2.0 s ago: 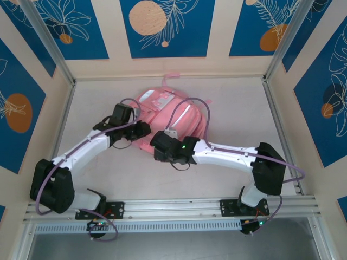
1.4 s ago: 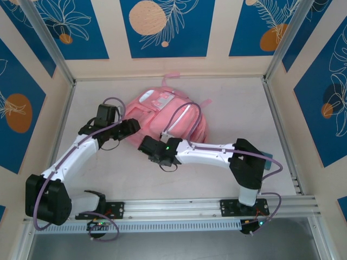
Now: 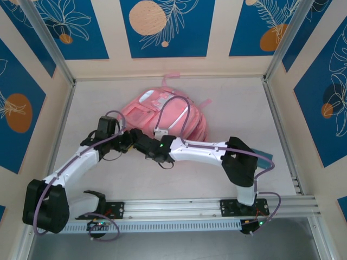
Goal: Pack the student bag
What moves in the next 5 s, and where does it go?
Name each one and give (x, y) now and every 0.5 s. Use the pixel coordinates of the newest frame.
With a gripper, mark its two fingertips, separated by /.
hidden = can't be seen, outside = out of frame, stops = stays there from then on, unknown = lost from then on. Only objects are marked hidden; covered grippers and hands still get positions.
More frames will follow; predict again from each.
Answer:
pink backpack: (164, 122) (164, 122) (164, 122) (164, 122) (148, 120) (145, 119) (145, 119) (145, 119) (141, 122) (135, 128) (132, 127)
robot's left gripper: (136, 144)/(144, 137) (146, 139)/(149, 136) (147, 138)/(147, 138) (146, 137)/(146, 137) (119, 139)/(127, 134) (127, 141)/(132, 135) (131, 138)/(134, 135) (131, 137)/(131, 137) (120, 141)/(120, 141) (103, 149)/(112, 143) (113, 147)/(119, 141)
robot's right gripper: (157, 150)/(158, 150) (158, 150)/(158, 150) (171, 152)/(172, 152) (187, 145)/(187, 145) (151, 142)/(152, 142) (139, 141)/(139, 141) (141, 143)/(141, 143) (164, 136)/(164, 136) (165, 139)/(165, 139) (135, 153)/(135, 153) (128, 152)/(128, 151)

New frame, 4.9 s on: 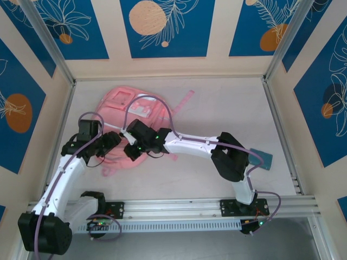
pink backpack: (132, 127) (133, 126) (135, 124) (139, 122) (141, 126) (144, 127) stops
robot's left gripper: (110, 147)/(118, 140) (117, 145)/(117, 145) (119, 144)/(119, 144) (118, 147)/(118, 147) (113, 140)/(119, 136) (120, 135)/(128, 132) (139, 138)/(148, 140) (141, 140)/(150, 144) (141, 141)/(150, 144) (141, 141)/(150, 145) (144, 141)/(153, 146)
robot's right gripper: (127, 151)/(127, 151) (138, 149)/(139, 149) (156, 131)/(156, 131) (169, 120)/(169, 120) (168, 134)/(168, 133) (169, 126)/(180, 121) (168, 135)/(174, 131) (166, 137)/(171, 133) (164, 138)/(170, 131) (165, 138)/(167, 135) (166, 138)/(168, 135)

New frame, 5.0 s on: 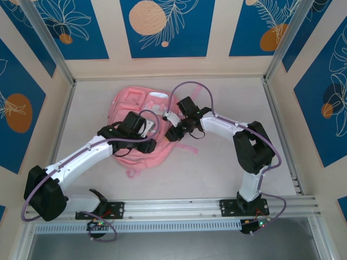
robot's left gripper: (144, 141)/(153, 146) (146, 143)/(155, 148) (149, 143)/(155, 147) (155, 138)/(160, 141) (157, 140)/(157, 140) (157, 141)/(157, 141) (147, 136)/(156, 140) (129, 127)/(138, 126) (142, 117)/(145, 117) (142, 113)/(145, 113) (142, 113)/(145, 112)
robot's right gripper: (166, 138)/(168, 135) (167, 137)/(167, 137) (167, 134)/(168, 134) (167, 132)/(167, 132) (169, 132)/(169, 132) (174, 121)/(174, 121) (173, 117)/(182, 114) (157, 127)/(166, 122) (153, 131)/(160, 127) (157, 141)/(161, 138) (156, 143)/(159, 139)

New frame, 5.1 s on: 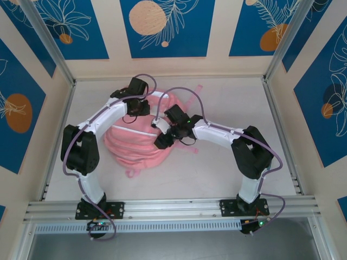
robot's left gripper: (141, 112)/(145, 111) (128, 105)/(132, 104) (115, 108)/(122, 106) (140, 108)/(145, 107) (164, 110)/(165, 110) (165, 111)/(165, 111) (160, 108)/(167, 106) (148, 126)/(157, 125) (158, 141)/(166, 141) (160, 139)/(164, 139) (161, 138)/(161, 138)
robot's right gripper: (156, 145)/(159, 140) (156, 148)/(160, 140) (160, 143)/(160, 143) (176, 128)/(176, 128) (175, 129)/(176, 129) (166, 137)/(166, 137) (166, 139)/(175, 136) (172, 123)/(179, 126) (170, 123)/(175, 126) stops

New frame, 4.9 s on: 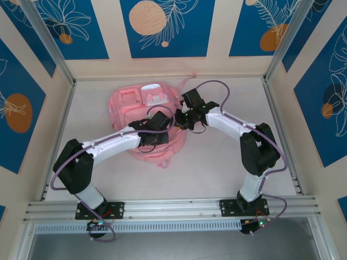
pink backpack: (149, 122) (146, 123) (144, 125) (147, 124) (150, 123) (157, 122) stops
teal wallet: hidden hidden hidden hidden hidden (260, 159) (260, 159) (260, 159) (253, 155) (232, 149) (218, 148)
robot's left gripper: (161, 138)/(162, 138) (152, 138)/(152, 138) (139, 143)/(139, 143) (145, 143)/(145, 143) (135, 144)/(135, 144) (135, 132)/(135, 132) (120, 125)/(134, 127) (111, 123)/(131, 124) (115, 125)/(136, 125) (120, 126)/(139, 126) (127, 126)/(146, 127)
robot's right gripper: (171, 124)/(173, 125) (175, 121)/(175, 121) (168, 120)/(176, 123) (161, 132)/(165, 133) (175, 123)/(176, 123) (184, 117)/(184, 117) (197, 112)/(210, 116) (248, 144)/(260, 155) (248, 146)/(258, 159) (211, 137)/(222, 146) (218, 144)/(226, 152)

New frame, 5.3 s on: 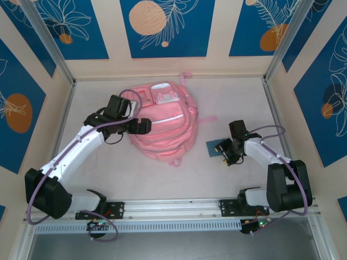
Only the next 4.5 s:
teal wallet: (218, 147) (216, 141) (215, 134) (213, 128) (209, 127) (193, 127) (178, 122) (164, 112) hidden hidden
robot's left gripper: (130, 126)/(148, 127) (133, 126)/(151, 127) (149, 123)/(164, 129) (159, 124)/(167, 132) (164, 129)/(164, 129) (164, 118)/(164, 118) (167, 114)/(167, 114) (167, 112)/(167, 112) (164, 108)/(172, 113) (138, 120)/(153, 127)
robot's right gripper: (218, 151)/(225, 160) (217, 150)/(220, 154) (220, 146)/(221, 146) (218, 133)/(218, 133) (216, 132)/(216, 132) (198, 131)/(199, 131) (183, 126)/(183, 126) (168, 118)/(168, 118) (175, 125)/(178, 129) (177, 123)/(186, 130)

